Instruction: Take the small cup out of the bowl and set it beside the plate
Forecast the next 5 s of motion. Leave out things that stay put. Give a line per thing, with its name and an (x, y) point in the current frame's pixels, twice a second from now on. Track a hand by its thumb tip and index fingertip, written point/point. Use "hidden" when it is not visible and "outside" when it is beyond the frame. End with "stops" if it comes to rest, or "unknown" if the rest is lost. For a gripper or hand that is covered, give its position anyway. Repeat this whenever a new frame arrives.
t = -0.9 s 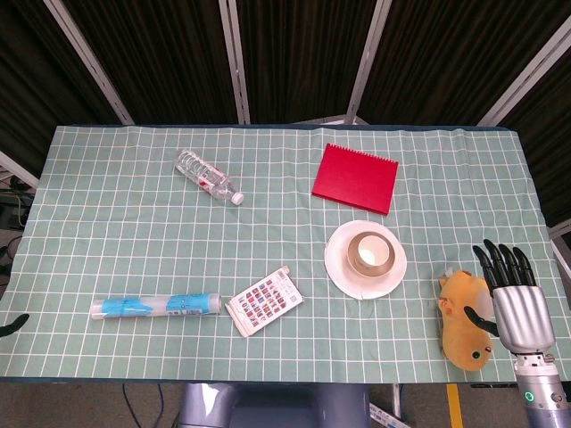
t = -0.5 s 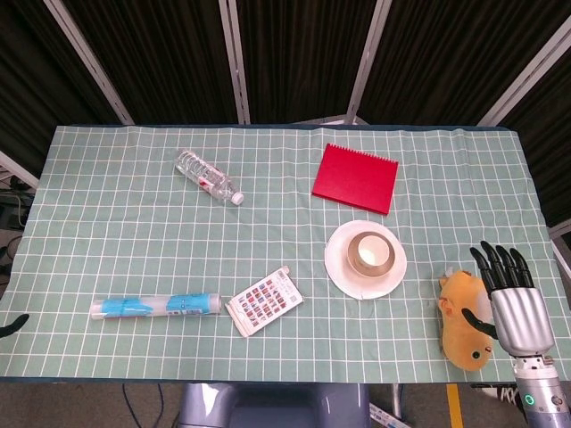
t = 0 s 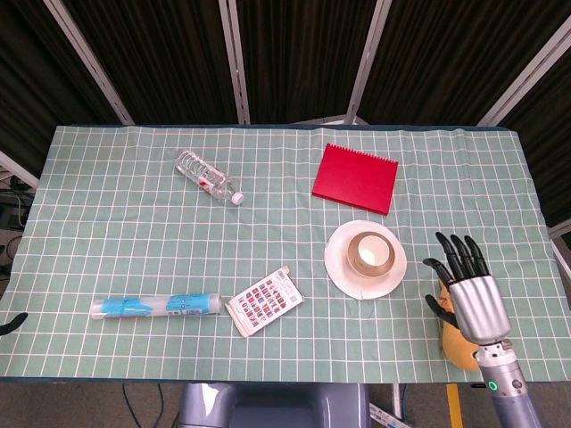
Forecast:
small white paper cup: (372, 251) (372, 251) (372, 251) (373, 249) (378, 236) (424, 211) (434, 208) (430, 214) (427, 221) stops
right robot hand: (427, 297)/(425, 261) (403, 280)/(402, 256) (387, 270)/(386, 255) (382, 266)/(382, 260) (387, 254)/(387, 248) (430, 229)/(431, 224) (439, 225)/(440, 219) (435, 230)/(435, 224) (433, 236)/(433, 228) (430, 238)/(427, 202) (435, 264)/(435, 210)

